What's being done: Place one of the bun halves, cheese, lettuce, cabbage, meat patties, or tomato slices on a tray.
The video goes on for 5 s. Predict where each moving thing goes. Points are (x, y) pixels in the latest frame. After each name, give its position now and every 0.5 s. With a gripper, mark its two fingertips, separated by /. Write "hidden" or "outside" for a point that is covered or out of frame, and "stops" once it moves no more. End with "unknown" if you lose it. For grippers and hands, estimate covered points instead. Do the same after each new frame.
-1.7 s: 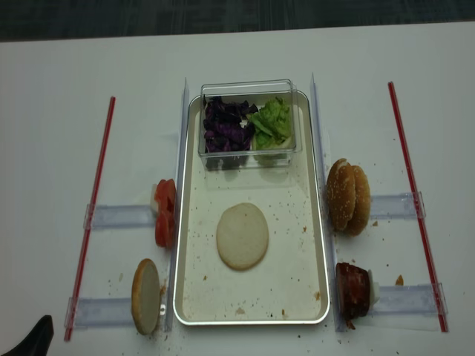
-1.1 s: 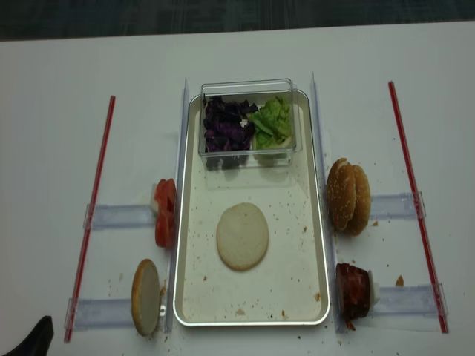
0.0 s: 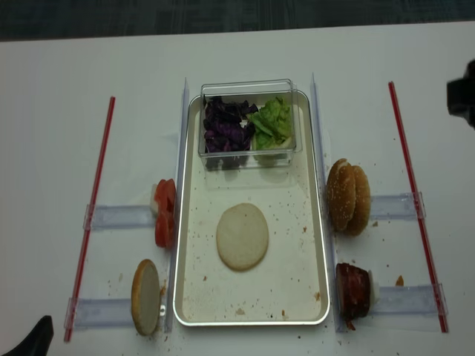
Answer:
right gripper: outside outside outside (364, 84)/(396, 82) (322, 95)/(351, 88) (283, 106)/(310, 95) (269, 115)/(292, 103) (263, 121)/(282, 110) (265, 126)/(281, 116) (268, 131)/(280, 123) (270, 130)/(277, 124)

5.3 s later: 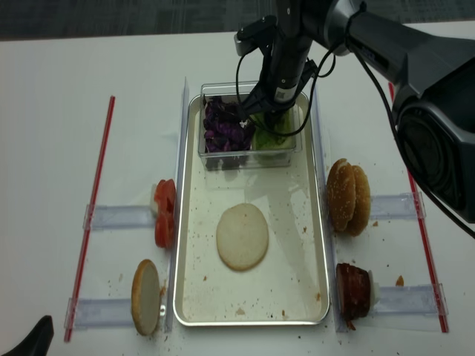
green lettuce leaf: (272, 124) (272, 110) (272, 88) (267, 81) (260, 84) (246, 130) (250, 182) (250, 202) (247, 216) (243, 231) (241, 234)
right gripper: (271, 128)/(275, 124) (270, 104)/(273, 100) (268, 78)/(272, 75) (263, 72)/(267, 69) (256, 74)/(260, 71) (242, 120)/(246, 116) (245, 174)/(249, 170) (246, 196)/(250, 192) (243, 211)/(247, 207) (240, 226)/(244, 222) (236, 229)/(239, 224)

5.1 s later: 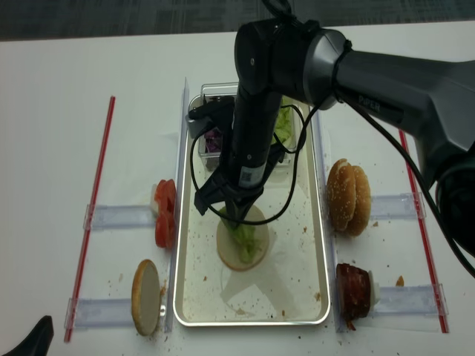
green lettuce leaf: (240, 234) (234, 245) stops
right gripper: (235, 228)/(238, 224) (233, 229)/(243, 221) (225, 235)/(255, 212) (220, 227)/(259, 196) (221, 203)/(259, 168) (247, 157)/(283, 124) (298, 106)/(336, 85) (339, 89)/(379, 73) (381, 72)/(423, 61) outside outside

